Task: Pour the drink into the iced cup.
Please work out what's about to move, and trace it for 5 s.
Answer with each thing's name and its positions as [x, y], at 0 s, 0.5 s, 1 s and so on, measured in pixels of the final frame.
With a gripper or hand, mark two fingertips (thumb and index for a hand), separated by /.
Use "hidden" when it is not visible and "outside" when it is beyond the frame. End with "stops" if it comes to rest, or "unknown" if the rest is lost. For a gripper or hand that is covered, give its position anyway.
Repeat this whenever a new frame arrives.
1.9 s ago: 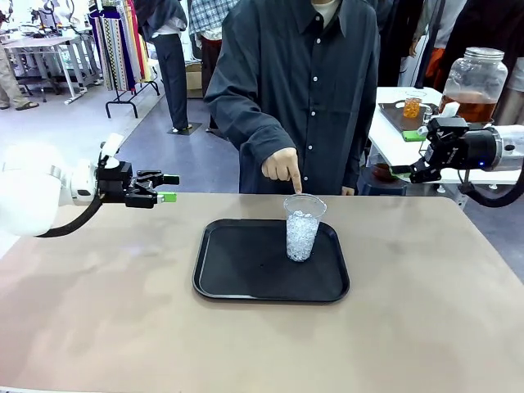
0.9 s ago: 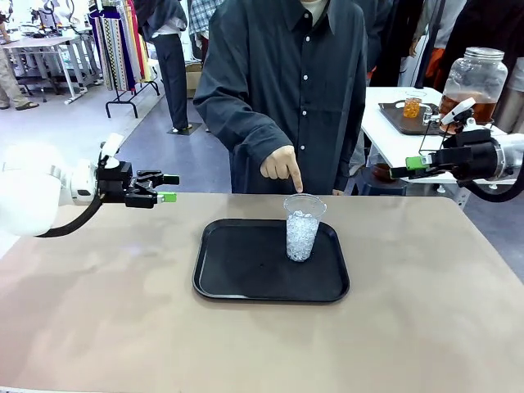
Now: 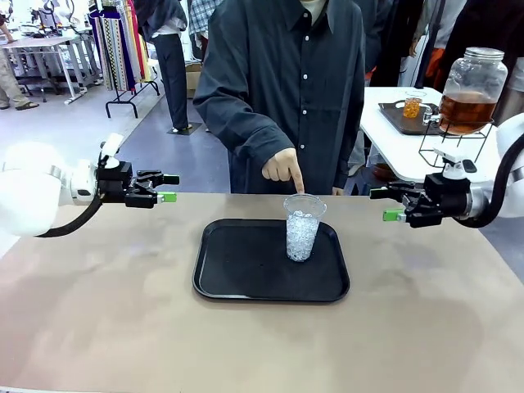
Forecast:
hand on the left: [292, 176]/[301, 193] [293, 175]/[302, 193] [295, 175]/[305, 192] [296, 176]/[306, 193] [287, 163]/[291, 177] [254, 156]/[249, 163] [231, 178]/[227, 183] [229, 187]/[225, 191] [230, 189]/[226, 193] [232, 191]/[227, 195] outside
robot's right gripper: [372, 196]/[386, 214] [373, 196]/[382, 215] [368, 199]/[376, 218] [343, 212]/[350, 233] [326, 220]/[334, 242] [315, 220]/[322, 241] [310, 221]/[318, 243] [303, 222]/[311, 244] [294, 224]/[303, 245] [292, 226]/[299, 244] [292, 224]/[299, 241]

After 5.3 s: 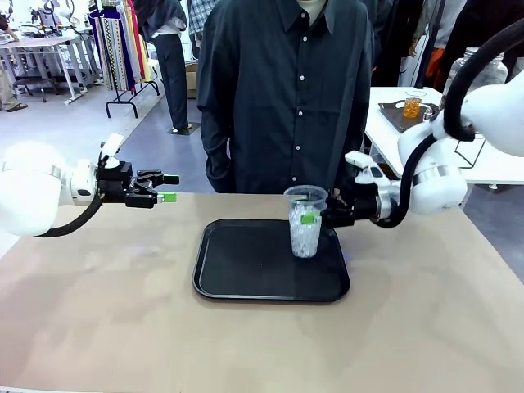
clear plastic cup with ice: [305, 220] [305, 179] [303, 168] [302, 157] [301, 151] stops
hand on the left: outside outside outside outside [258, 149]/[252, 162] [305, 104]/[282, 114] [321, 110]/[292, 116] [320, 116]/[293, 123] [320, 116]/[293, 123] [320, 116]/[292, 126] [318, 119]/[292, 132]
robot's right gripper: [294, 206]/[303, 218] [292, 164]/[303, 177] [288, 135]/[299, 148] [288, 136]/[298, 148] [288, 136]/[298, 148] [288, 136]/[298, 148] [288, 136]/[298, 148] [288, 135]/[298, 148] [288, 135]/[298, 147] [288, 135]/[299, 147] [296, 133]/[309, 147]

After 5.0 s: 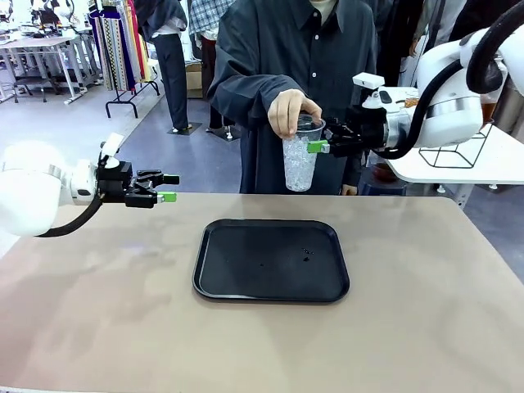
clear plastic cup with ice: [301, 151] [299, 152] [298, 152] [295, 154] [302, 153] [344, 141] [389, 132] [405, 137] [412, 139] stops
hand on the left: [318, 119]/[292, 132] [315, 120]/[289, 131] [315, 121]/[292, 131] [312, 122]/[292, 131] [320, 124]/[304, 134] [365, 117]/[357, 127] [418, 97]/[417, 100] [437, 96]/[441, 89] [438, 107]/[444, 101] [440, 108]/[447, 102] [441, 111]/[448, 104]
hand on the right: [343, 192]/[348, 197] [345, 192]/[350, 197] [344, 192]/[349, 197] [340, 192]/[345, 196] [337, 171]/[342, 178] [351, 134]/[354, 140] [383, 126]/[388, 127] [405, 132]/[412, 129] [410, 136]/[418, 127] [409, 136]/[418, 127] outside
robot's right gripper: [296, 133]/[309, 147] [330, 143]/[342, 157] [367, 173]/[380, 192] [375, 180]/[387, 199] stops

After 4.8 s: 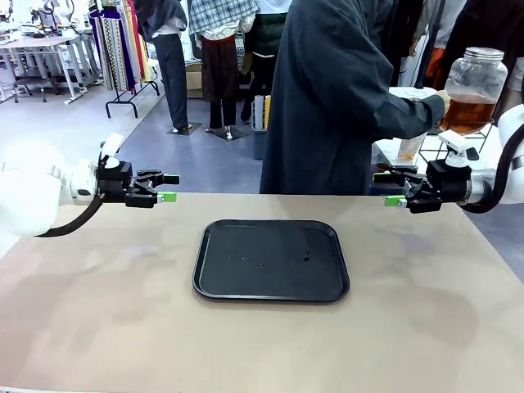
clear plastic cup with ice: [413, 138] [413, 138] [413, 138] [413, 138] [413, 138] [413, 138] [413, 138] [413, 138] [407, 137] [401, 132] [401, 115]
hand on the left: [441, 111]/[448, 104] [441, 111]/[448, 104] [441, 110]/[448, 104] [441, 110]/[448, 103] [441, 110]/[448, 103] [438, 110]/[443, 104] [434, 111]/[439, 105] [431, 111]/[435, 106] [437, 109]/[444, 101] [437, 109]/[444, 100] [425, 118]/[431, 111]

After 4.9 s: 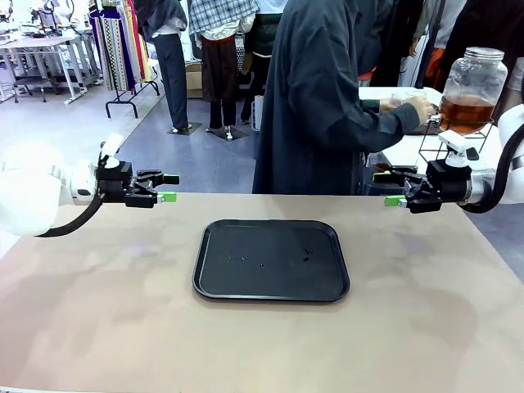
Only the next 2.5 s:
clear plastic cup with ice: [400, 115] [408, 114] [417, 113] [424, 113] stops
hand on the left: [427, 117]/[434, 109] [416, 122]/[422, 120] [405, 127]/[409, 131] [395, 132]/[398, 140] [389, 136]/[391, 144] [385, 139]/[386, 147]
hand on the right: [395, 106]/[402, 101] [404, 106]/[412, 100] [413, 107]/[421, 100] [420, 108]/[429, 100] outside outside

